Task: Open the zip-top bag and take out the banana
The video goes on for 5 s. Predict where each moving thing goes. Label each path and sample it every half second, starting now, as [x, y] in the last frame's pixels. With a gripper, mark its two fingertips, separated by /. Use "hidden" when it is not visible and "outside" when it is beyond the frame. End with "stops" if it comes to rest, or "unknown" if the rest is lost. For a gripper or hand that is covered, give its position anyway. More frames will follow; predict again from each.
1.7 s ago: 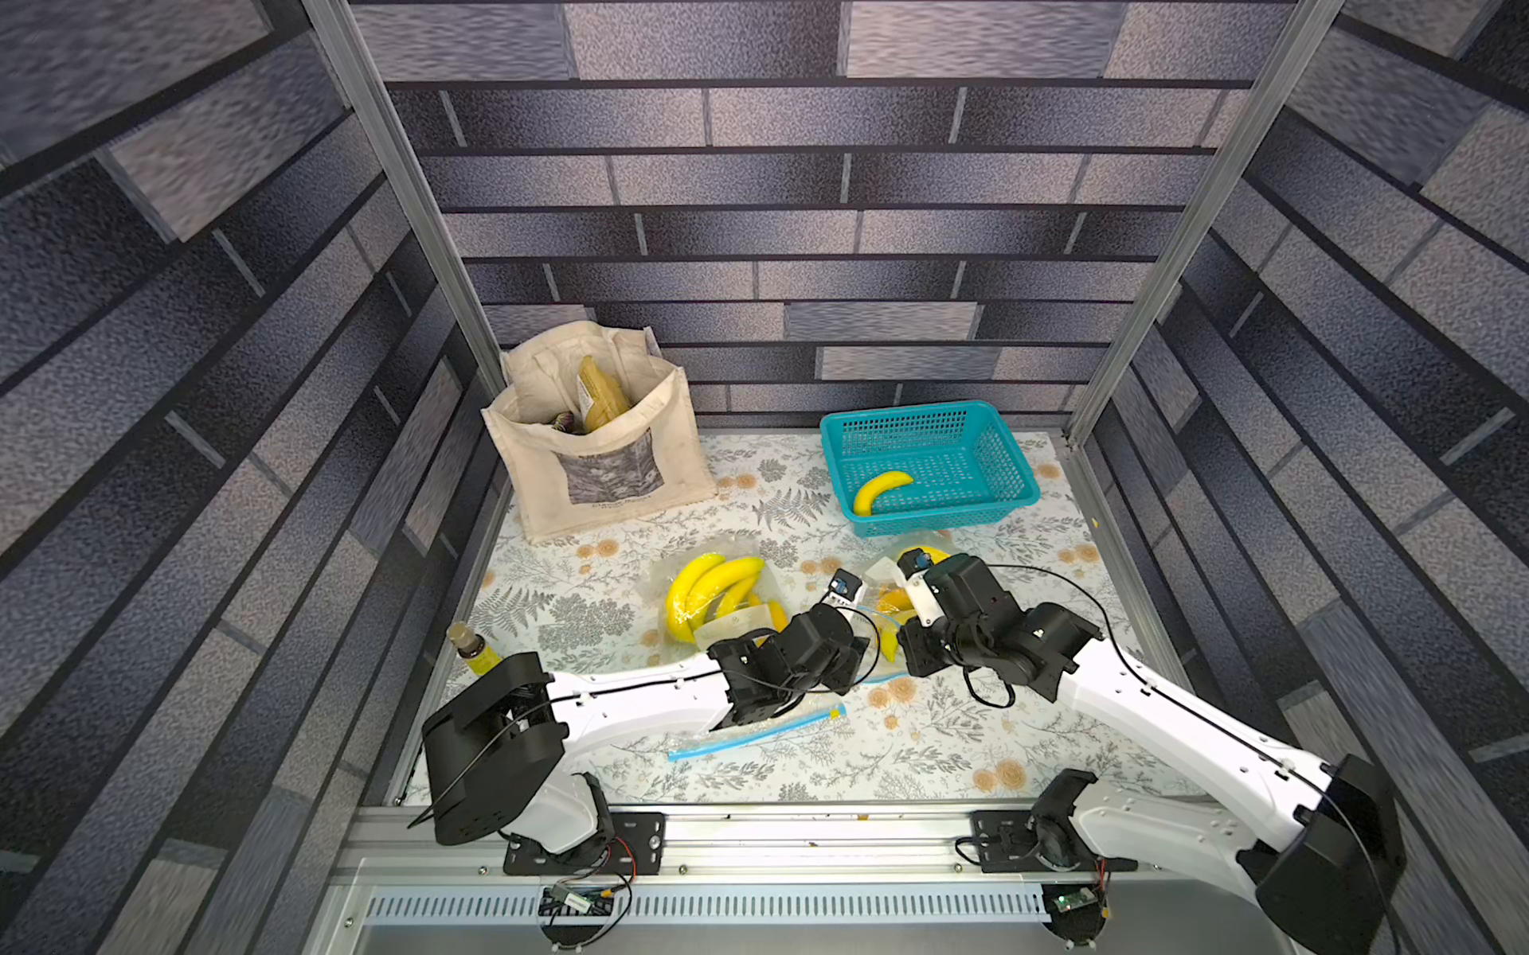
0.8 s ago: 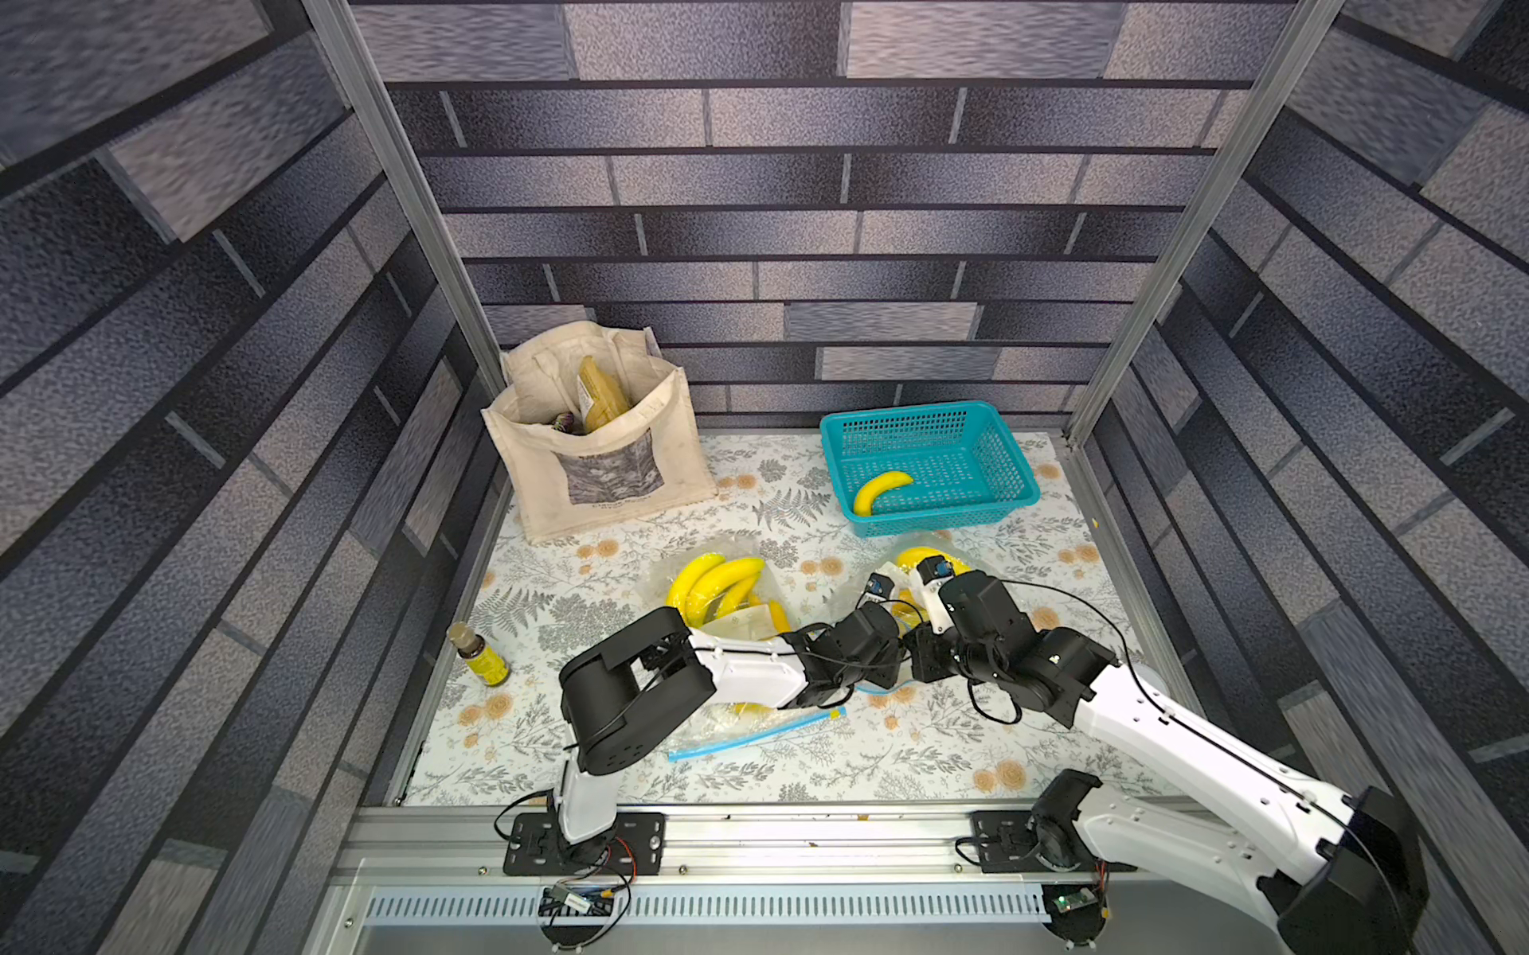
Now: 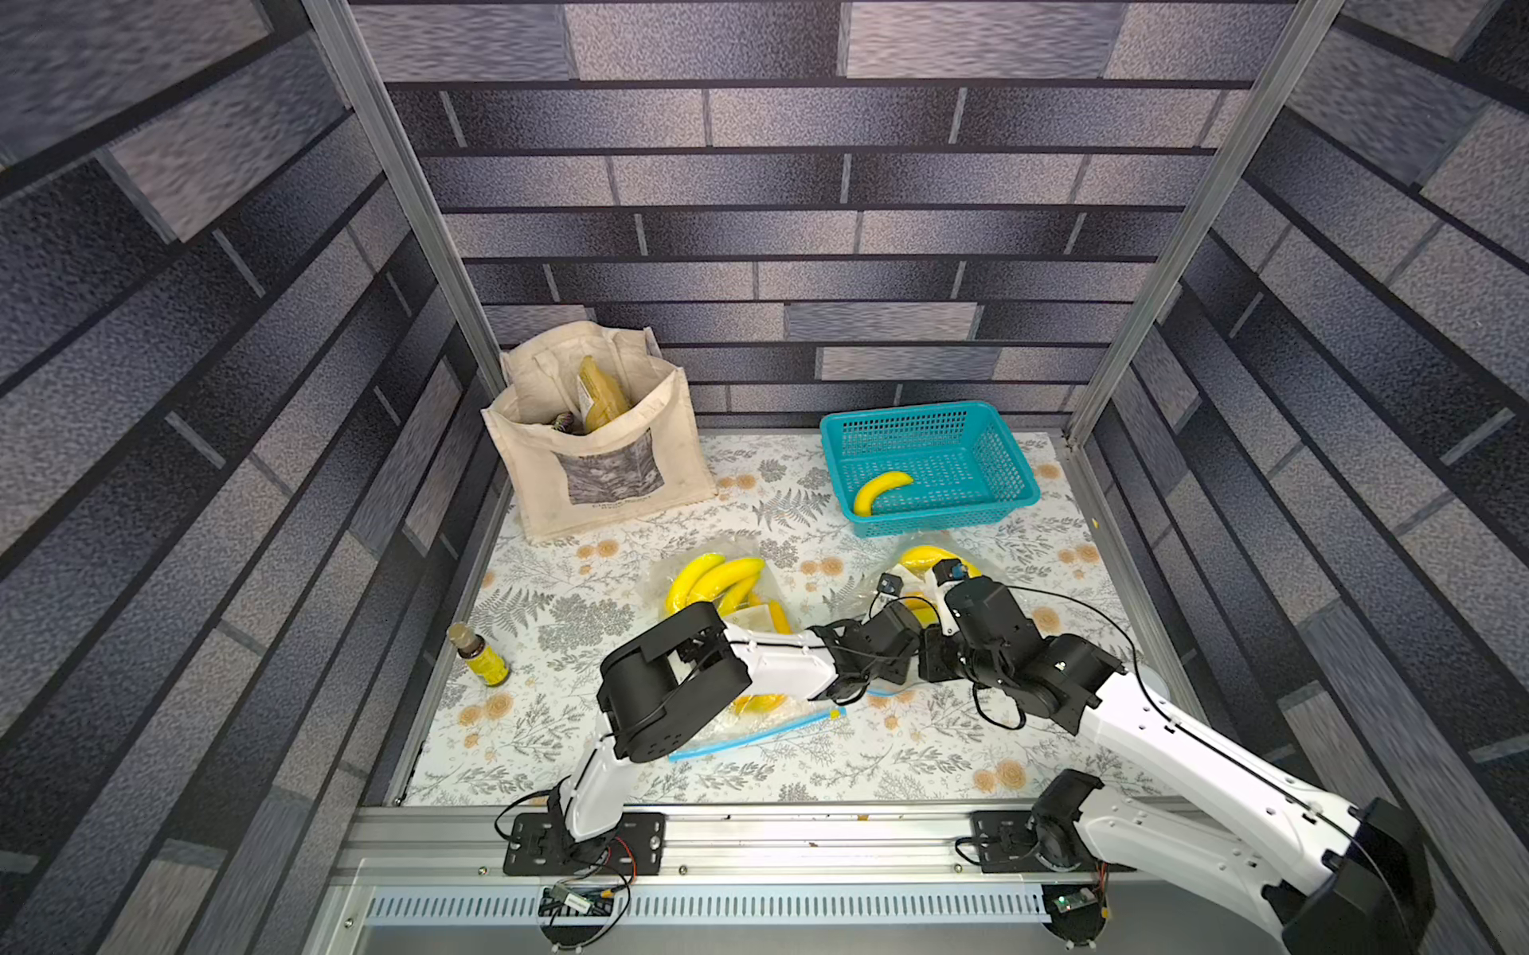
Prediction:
orange-yellow banana: [920, 606] [915, 610] [904, 618] [890, 629] [873, 638] [867, 559] [869, 449] [885, 448] [897, 463] stops
robot's left gripper: [883, 639]/[905, 647] [878, 648]/[880, 649] [858, 647]/[860, 647] [860, 640]/[863, 641] [824, 672]/[826, 673] [735, 674]/[737, 674] [782, 489]/[785, 489] [831, 470]/[854, 469] [818, 514]/[866, 526] [828, 614]/[863, 638] [849, 639]/[876, 661]

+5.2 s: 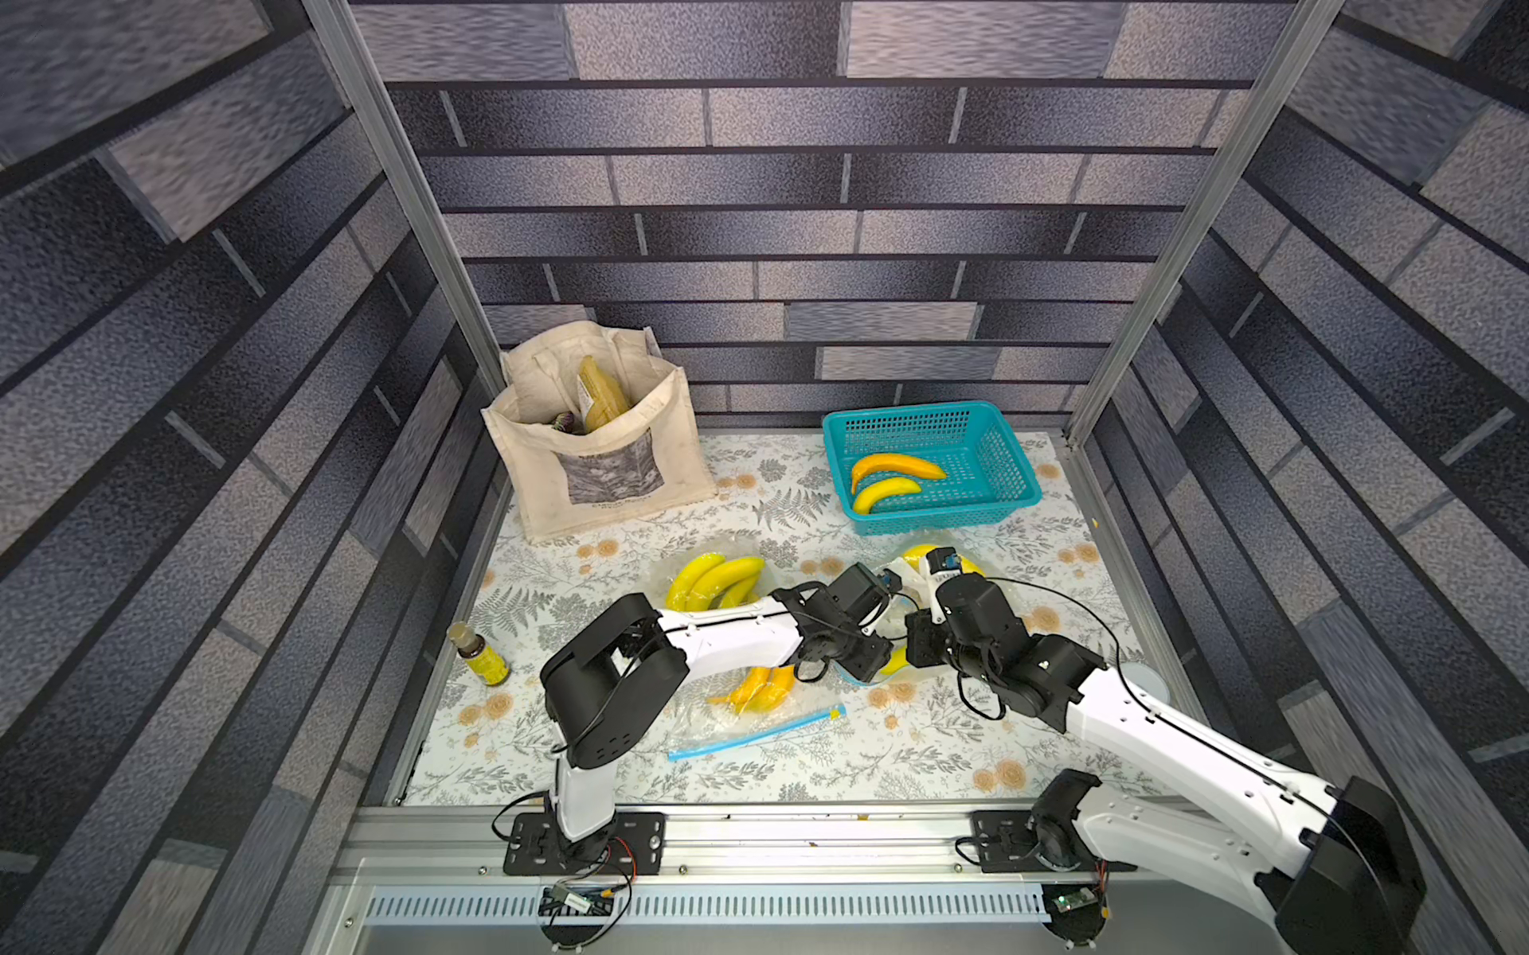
yellow banana: [905, 647] [910, 645] [911, 644] [905, 641] [889, 651] [850, 569] [879, 473] [874, 473] [863, 485] stops
robot's left gripper: [862, 641]/[888, 661] [876, 650]/[901, 673] [880, 657]/[898, 676] [875, 664]/[883, 672] [872, 684]/[881, 692] [792, 613]/[802, 622] [862, 497]/[872, 503] [842, 490]/[882, 511] [811, 562]/[856, 603] [821, 602]/[856, 639] [831, 621]/[847, 637]

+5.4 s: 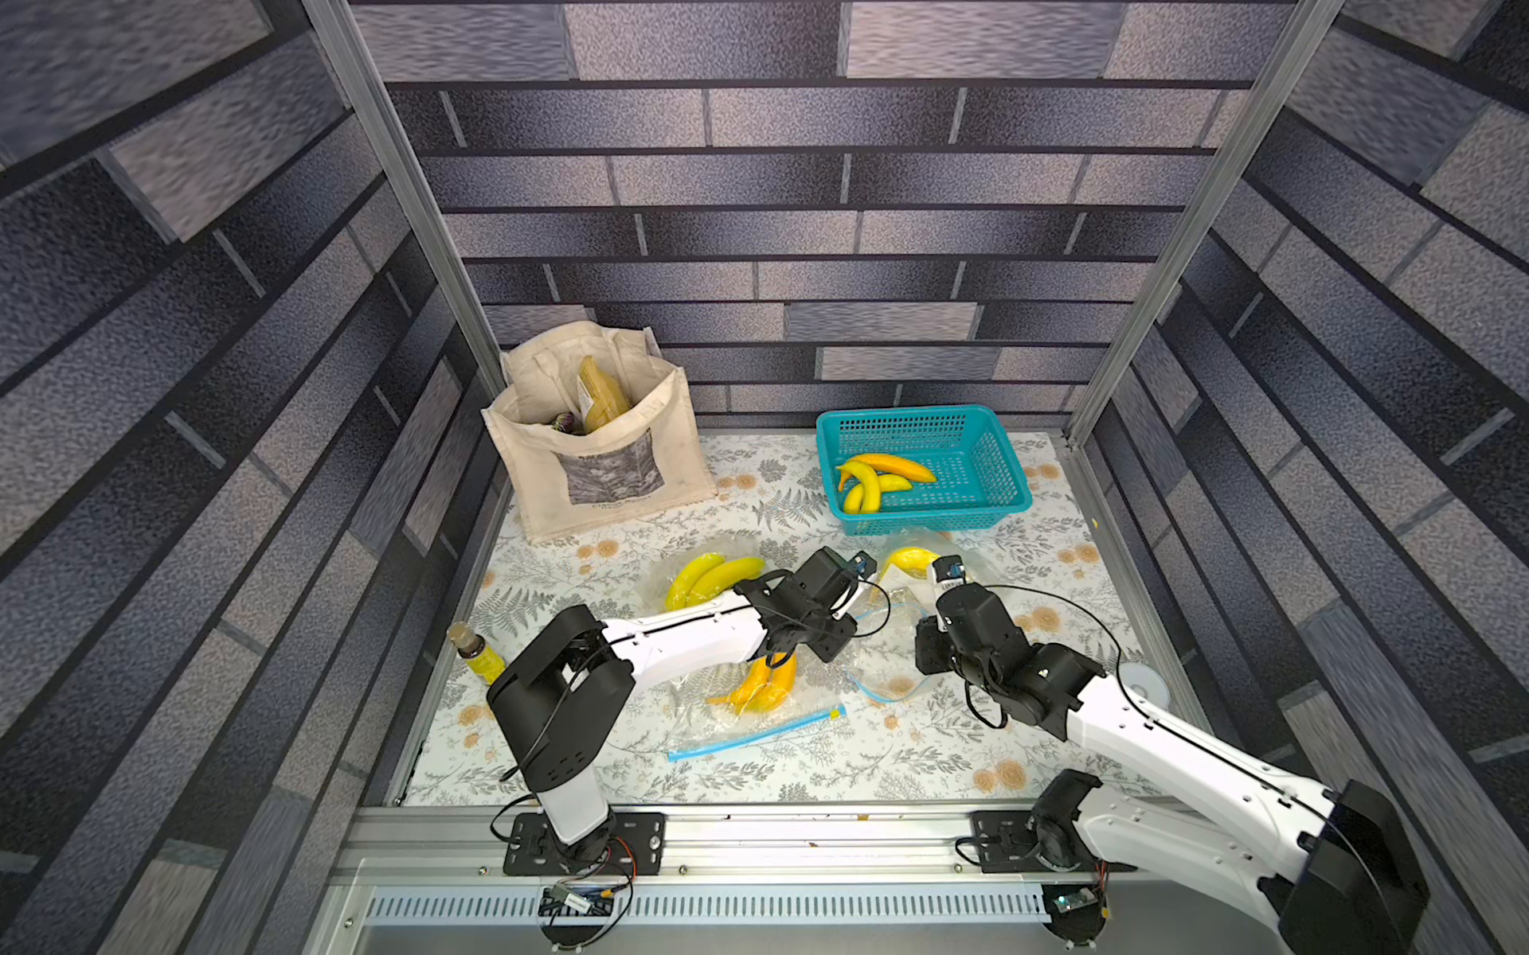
clear zip-top bag with blue seal: [908, 616] [914, 610] [921, 601] [922, 597] [923, 599] [925, 599] [925, 597] [923, 598] [910, 612] [913, 654] [917, 666]
bunch of three yellow bananas: [925, 575] [928, 573] [937, 571] [939, 571] [939, 570] [941, 567] [941, 563] [938, 562] [913, 581] [907, 626] [908, 639]
robot's left gripper: [831, 612]/[848, 628] [839, 613]/[840, 614] [850, 606]/[851, 606] [854, 619]/[855, 619] [859, 619]/[860, 619] [866, 626]/[867, 626] [856, 631]/[858, 631] [862, 638]/[867, 640] [826, 602]/[881, 625] [796, 562]/[840, 567] [839, 574]/[868, 574]
robot's right gripper: [920, 624]/[921, 624] [918, 627]/[944, 624] [892, 641]/[916, 635] [875, 638]/[904, 632] [873, 621]/[902, 618] [873, 606]/[904, 606] [874, 597]/[896, 598] [886, 600]/[893, 600] [870, 625]/[876, 624] [886, 687]/[890, 685] [891, 697]/[895, 694]

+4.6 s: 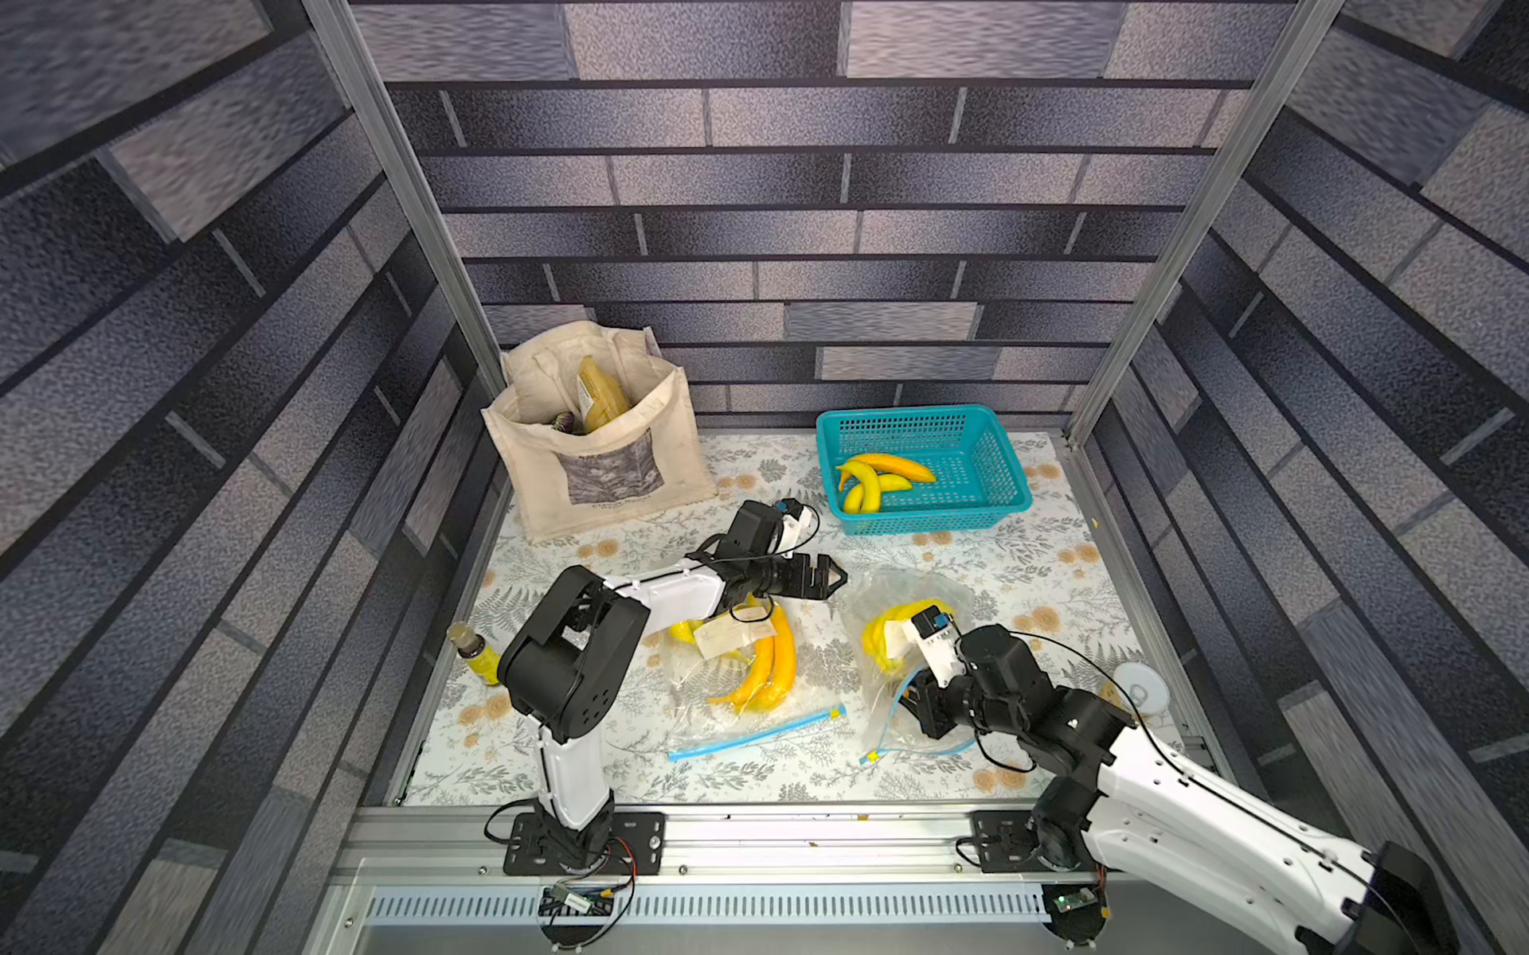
clear zip-top bag with blue seal: [915, 664] [917, 666] [921, 658] [922, 657] [905, 650] [866, 631] [851, 608] [895, 644] [904, 639] [913, 635] [917, 654]
bunch of three yellow bananas: [908, 635] [908, 640] [916, 634] [917, 630] [905, 639] [870, 665] [865, 659] [896, 566] [908, 521] [920, 475] [927, 482]
robot's left gripper: [805, 574]/[847, 577] [845, 574]/[869, 574] [843, 590]/[871, 588] [864, 592]/[873, 590] [854, 580]/[854, 580] [806, 547]/[806, 547] [776, 527]/[776, 527] [817, 549]/[818, 549] [825, 536]/[826, 536] [846, 533]/[852, 532] [804, 566]/[859, 562]
robot's right gripper: [889, 689]/[894, 686] [892, 696]/[896, 693] [899, 685]/[903, 682] [896, 680]/[900, 677] [888, 685]/[892, 682] [876, 721]/[879, 718] [888, 727]/[888, 723] [893, 615]/[896, 609] [914, 521]/[919, 520] [909, 497]/[921, 496] [919, 472]/[949, 472]

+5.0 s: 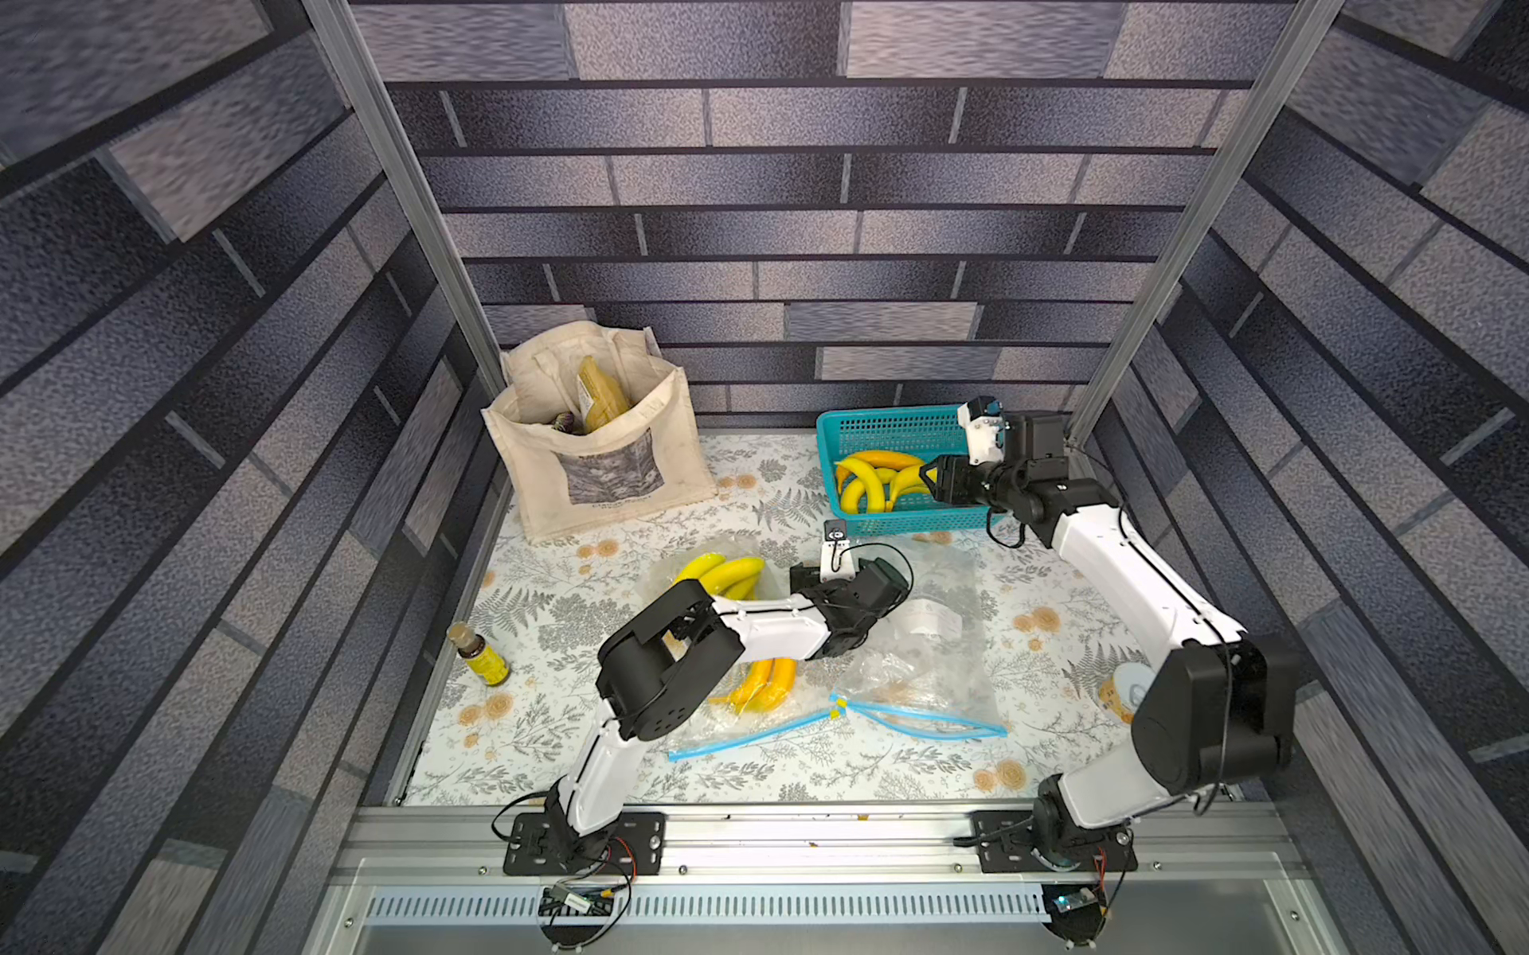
clear zip-top bag with blue seal: [917, 654] [922, 654] [944, 652] [964, 656] [974, 660] stops
clear zip-top bag of bananas: [736, 647] [736, 647] [736, 647] [736, 647] [736, 647] [736, 647] [735, 644] [730, 632] [722, 620] stops
robot's left gripper: [804, 566]/[859, 562] [744, 565]/[807, 584] [688, 610]/[752, 630] [733, 664]/[785, 709] [780, 708]/[809, 763] [789, 701]/[812, 745] [786, 712]/[791, 720] [780, 701]/[781, 702] [769, 670]/[770, 671] stops
robot's right gripper: [919, 472]/[949, 472] [810, 580]/[833, 574] [837, 649]/[865, 645] [862, 661]/[894, 656] [885, 664]/[919, 661] [881, 657]/[914, 655] [881, 650]/[917, 649] [875, 649]/[909, 648] [837, 650]/[857, 632] [812, 656]/[824, 628] [794, 644]/[802, 619]

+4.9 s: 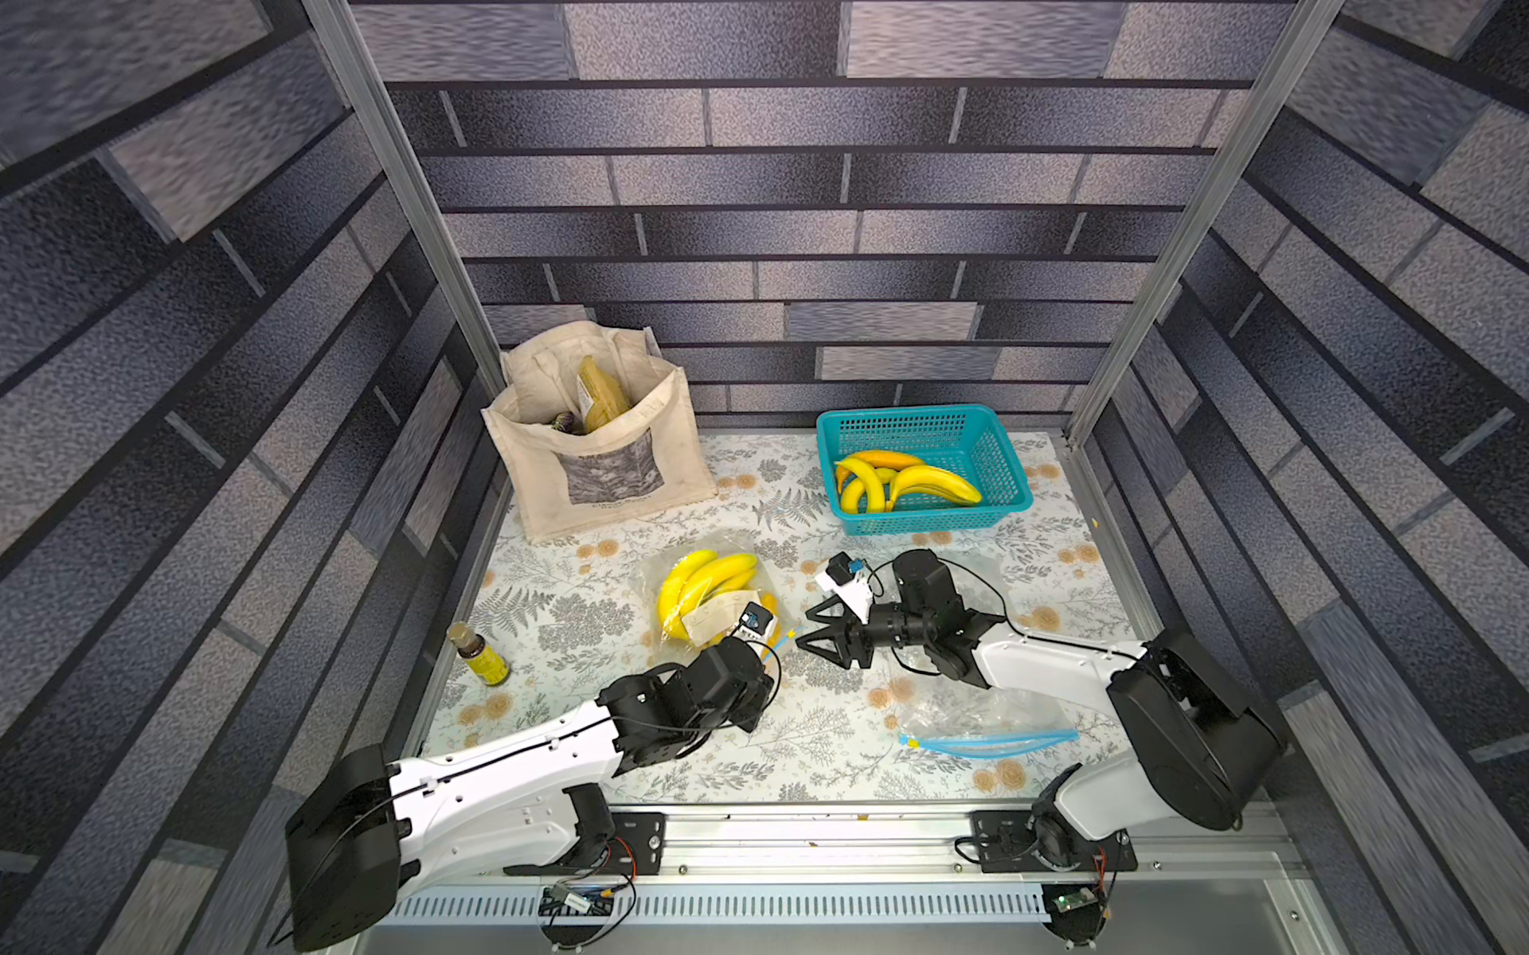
robot's left gripper: [760, 669]/[761, 669] [757, 667]/[758, 668] [751, 664]/[761, 669] [761, 649]/[780, 661] [775, 643]/[792, 655] [784, 649]/[790, 653] [785, 651]/[790, 655] [784, 651]/[789, 654] [778, 648]/[782, 651] [773, 652]/[778, 655] [758, 675]/[762, 677]
robot's right gripper: [797, 643]/[806, 618] [788, 640]/[791, 627] [787, 643]/[787, 642] [787, 653]/[787, 652] [788, 657]/[788, 657] [788, 658]/[788, 657] [787, 657]/[787, 657] [787, 656]/[787, 656] [784, 649]/[784, 648] [786, 652]/[786, 651] [814, 627]/[814, 626]

